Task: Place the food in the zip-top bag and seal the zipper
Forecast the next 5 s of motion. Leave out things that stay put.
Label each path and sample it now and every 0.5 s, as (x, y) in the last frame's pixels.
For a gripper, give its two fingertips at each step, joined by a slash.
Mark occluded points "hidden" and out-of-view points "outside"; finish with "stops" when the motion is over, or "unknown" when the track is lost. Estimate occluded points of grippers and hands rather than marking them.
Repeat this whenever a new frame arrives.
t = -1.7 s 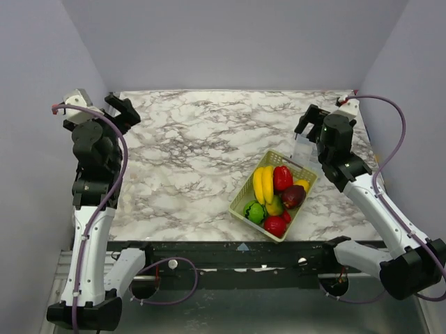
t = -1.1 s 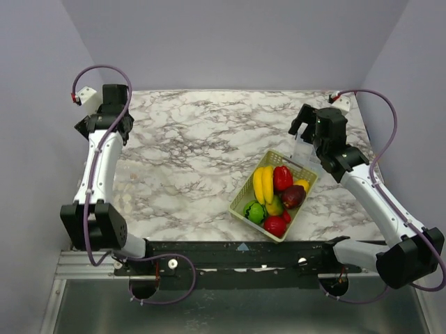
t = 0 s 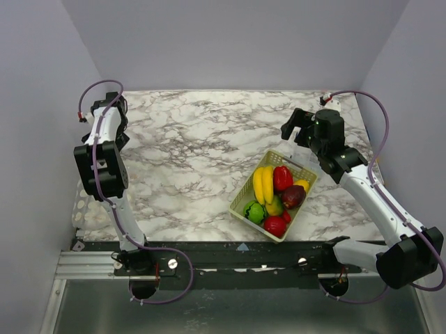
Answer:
clear zip-top bag: (111, 195) (111, 194) (110, 194) (127, 186) (160, 174) (174, 169) (177, 167) (180, 167) (182, 167) (185, 167) (192, 169)
robot's left gripper: (101, 164)/(115, 152) (100, 172)/(110, 162) (110, 170)/(110, 170) (147, 152)/(147, 152) (175, 154)/(175, 154) (190, 150)/(190, 150) (194, 153)/(195, 153) (196, 155)/(196, 155) (191, 153)/(194, 153) (189, 153)/(189, 153) (185, 149)/(186, 150)
robot's right gripper: (284, 126)/(307, 133) (283, 126)/(306, 133) (283, 126)/(305, 133) (279, 127)/(301, 136) (228, 149)/(248, 154) (202, 165)/(217, 169) (205, 160)/(221, 163) (203, 159)/(217, 161) (207, 160)/(207, 160) (211, 158)/(211, 158) (226, 163)/(226, 163)

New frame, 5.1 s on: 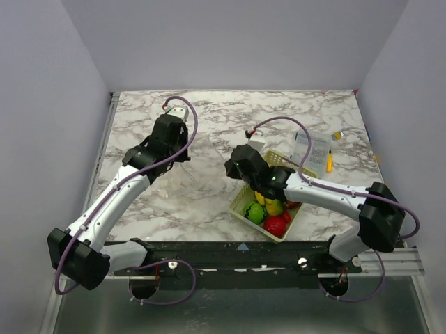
yellow banana bunch: (263, 184) (263, 184) (263, 184) (262, 180) (260, 177) (242, 179) (218, 185) (216, 180) (215, 169) (213, 165) (209, 166)
robot's left gripper: (186, 150)/(186, 150) (189, 151)/(189, 151) (193, 153)/(193, 153) (194, 154)/(195, 154) (195, 155)/(195, 155) (196, 155)/(197, 155) (198, 156)/(198, 156) (198, 155)/(198, 155) (197, 154)/(198, 154) (202, 157)/(202, 157) (205, 157)/(205, 157)
robot's right gripper: (226, 163)/(227, 163) (246, 159)/(260, 162) (257, 173)/(275, 176) (261, 182)/(275, 185) (264, 179)/(271, 180) (253, 172)/(260, 171) (224, 187)/(227, 181) (220, 182)/(223, 177) (214, 163)/(219, 159) (214, 161)/(221, 158) (208, 158)/(216, 159)

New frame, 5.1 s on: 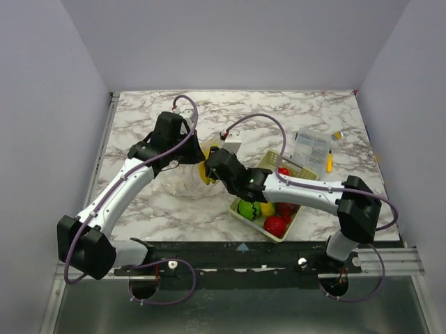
clear zip-top bag: (192, 170) (190, 171) (191, 171) (191, 170) (192, 163) (190, 161) (187, 162) (189, 162) stops
yellow banana bunch: (208, 167) (190, 173) (193, 173) (193, 173) (195, 169) (193, 169) (188, 170) stops
robot's left gripper: (205, 157)/(205, 157) (204, 157)/(204, 157) (205, 157)/(205, 157) (203, 156)/(204, 156) (201, 152)/(201, 152) (172, 138)/(172, 138) (178, 145)/(178, 145) (181, 146)/(182, 146) (184, 147)/(184, 147) stops
robot's right gripper: (207, 162)/(214, 162) (192, 171)/(205, 168) (199, 171)/(212, 168) (215, 169)/(236, 167) (212, 164)/(212, 164) (199, 146)/(199, 146) (200, 157)/(201, 156) (210, 159)/(225, 155) (251, 174)/(270, 174) (254, 182)/(270, 183) (253, 184)/(271, 186)

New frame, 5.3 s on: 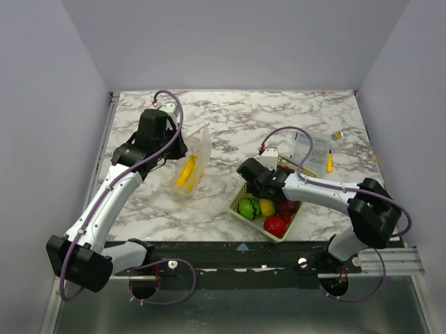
green bell pepper: hidden (259, 163) (216, 139) (203, 144) (198, 147) (197, 145) hidden (198, 166) stops
red bell pepper: (280, 180) (267, 184) stops
robot's right gripper: (254, 184)/(270, 185) (253, 165)/(269, 165) (213, 141)/(225, 141) (195, 139)/(203, 145) (203, 149)/(216, 156) (193, 144)/(208, 149) (190, 145)/(206, 147) (186, 144)/(209, 146) (200, 146)/(223, 144) (255, 159)/(276, 163) (257, 177)/(278, 181)

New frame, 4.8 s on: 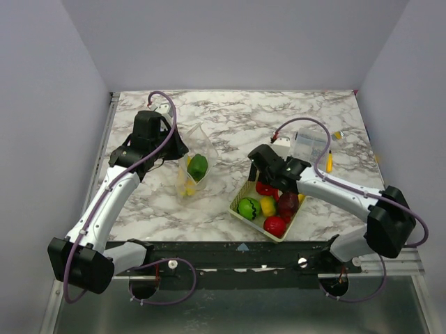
red bell pepper: (266, 183) (266, 184) (262, 166) (239, 142) (203, 149) (200, 163) (199, 169) (194, 181) (190, 185) stops
robot's right gripper: (255, 173)/(277, 177) (261, 180)/(279, 183) (263, 170)/(277, 173) (238, 143)/(247, 146) (205, 149)/(213, 153) (200, 160)/(211, 166) (197, 169)/(210, 174) (192, 168)/(210, 172) (195, 165)/(213, 166) (229, 154)/(250, 154) (278, 167)/(301, 172)

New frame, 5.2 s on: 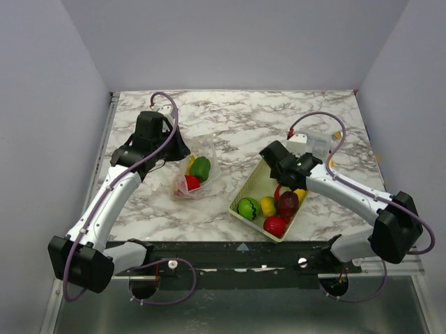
oblong yellow squash: (298, 193) (298, 193) (298, 193) (294, 190) (288, 183) (276, 172) (244, 167) (208, 165) (203, 166) (204, 170) (205, 171)
robot's right gripper: (282, 170)/(301, 173) (293, 172)/(307, 175) (293, 179)/(307, 181) (292, 186)/(305, 188) (287, 173)/(301, 176) (280, 159)/(294, 163) (244, 156)/(251, 158) (201, 157)/(210, 158) (200, 158)/(212, 162) (203, 156)/(216, 159) (199, 154)/(216, 157)

